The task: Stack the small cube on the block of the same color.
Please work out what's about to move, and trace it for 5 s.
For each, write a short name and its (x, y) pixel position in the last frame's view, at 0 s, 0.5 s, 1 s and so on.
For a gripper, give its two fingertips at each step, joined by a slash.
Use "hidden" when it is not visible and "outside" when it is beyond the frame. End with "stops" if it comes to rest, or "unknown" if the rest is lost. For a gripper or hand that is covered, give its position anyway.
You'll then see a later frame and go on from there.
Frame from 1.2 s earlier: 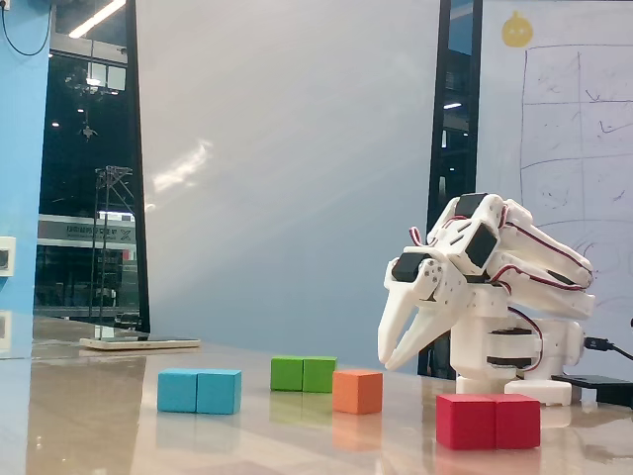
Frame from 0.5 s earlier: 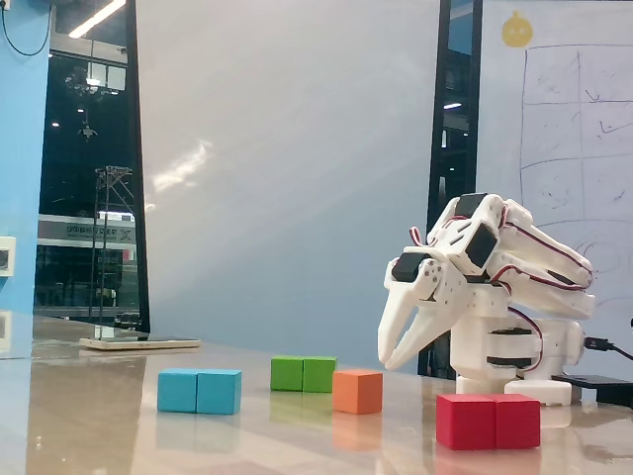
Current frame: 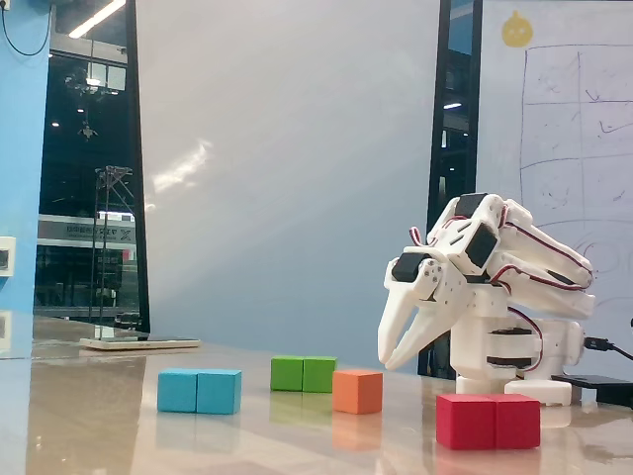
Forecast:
gripper: (386, 365)/(386, 365) (379, 345)/(379, 345) (330, 252)/(330, 252) (356, 290)/(356, 290) (360, 294)/(360, 294) (347, 295)/(347, 295) (392, 298)/(392, 298) (346, 295)/(346, 295) (406, 299)/(406, 299) (348, 295)/(348, 295) (380, 297)/(380, 297)

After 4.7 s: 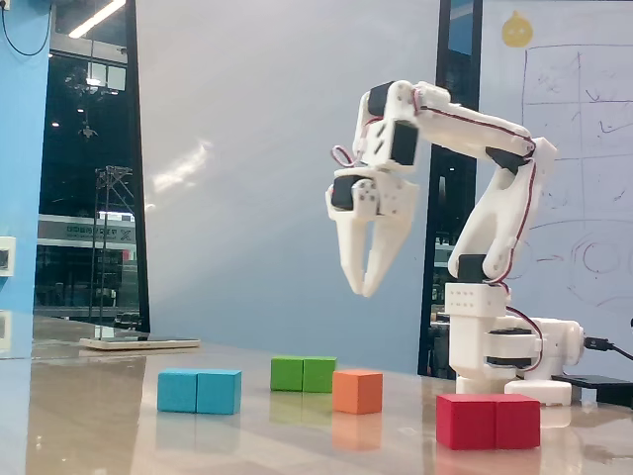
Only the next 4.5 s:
gripper: (359, 296)/(359, 296) (357, 287)/(357, 287) (375, 344)/(375, 344) (376, 361)/(376, 361) (369, 357)/(369, 357) (377, 366)/(377, 366) (389, 377)/(389, 377) (382, 375)/(382, 375) stops

